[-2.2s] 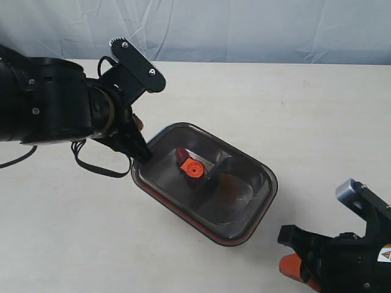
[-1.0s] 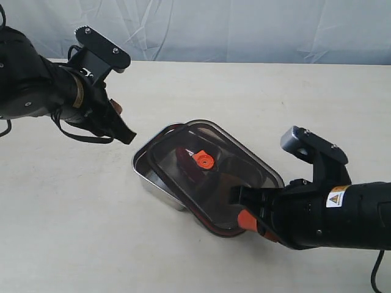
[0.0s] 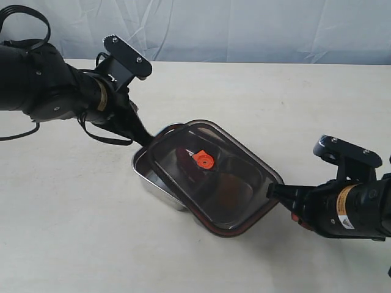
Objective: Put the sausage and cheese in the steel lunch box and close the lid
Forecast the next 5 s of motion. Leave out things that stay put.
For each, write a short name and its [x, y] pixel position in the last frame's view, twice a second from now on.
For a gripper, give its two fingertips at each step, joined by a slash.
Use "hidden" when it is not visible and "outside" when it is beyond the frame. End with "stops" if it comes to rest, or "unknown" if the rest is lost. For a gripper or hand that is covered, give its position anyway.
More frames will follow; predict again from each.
smoky transparent lid with orange valve: [215, 177] [214, 176] [212, 175] [209, 173] [205, 171] [201, 170] stops
robot's left gripper: [129, 111]/[137, 118] [145, 102]/[159, 117] [139, 117]/[152, 132] [125, 130]/[139, 144] [123, 129]/[138, 143] [121, 132]/[137, 145] [114, 127]/[126, 139] [136, 99]/[147, 111] [143, 125]/[148, 132] [135, 139]/[140, 144] [134, 110]/[140, 116]
robot's right gripper: [295, 215]/[295, 215] [287, 198]/[287, 198] [283, 183]/[283, 183] [284, 183]/[284, 183] [274, 180]/[275, 181] [271, 179]/[271, 179] [287, 179]/[287, 179] [251, 152]/[252, 152] [229, 160]/[229, 160] [226, 152]/[227, 152] [220, 156]/[220, 156]

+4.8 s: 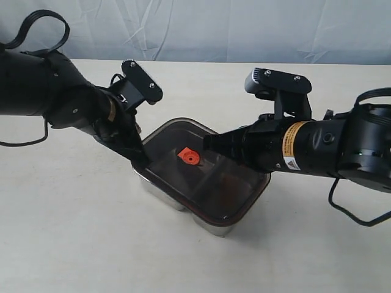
robot's left gripper: [132, 132]/[137, 138] [154, 129]/[159, 136] [159, 150]/[163, 156] [159, 150]/[164, 156] [159, 150]/[164, 156] [159, 150]/[164, 156] [155, 147]/[160, 153] [127, 112]/[129, 114] outside outside outside
robot's right gripper: [225, 149]/[225, 149] [217, 174]/[218, 174] [229, 188]/[229, 188] [230, 196]/[230, 196] [235, 203]/[236, 203] [232, 224]/[233, 224] [230, 186]/[230, 186] [241, 165]/[241, 165] [270, 158]/[270, 157] [282, 139]/[283, 139] [256, 99]/[257, 99]

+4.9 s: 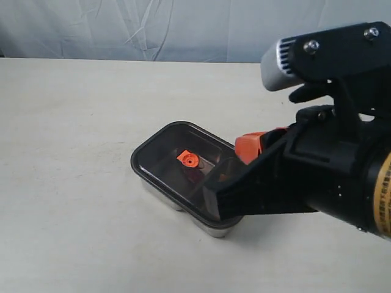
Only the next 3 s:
robot's right gripper: [239, 143]/[240, 143] [357, 83]/[357, 83] outside outside outside stops

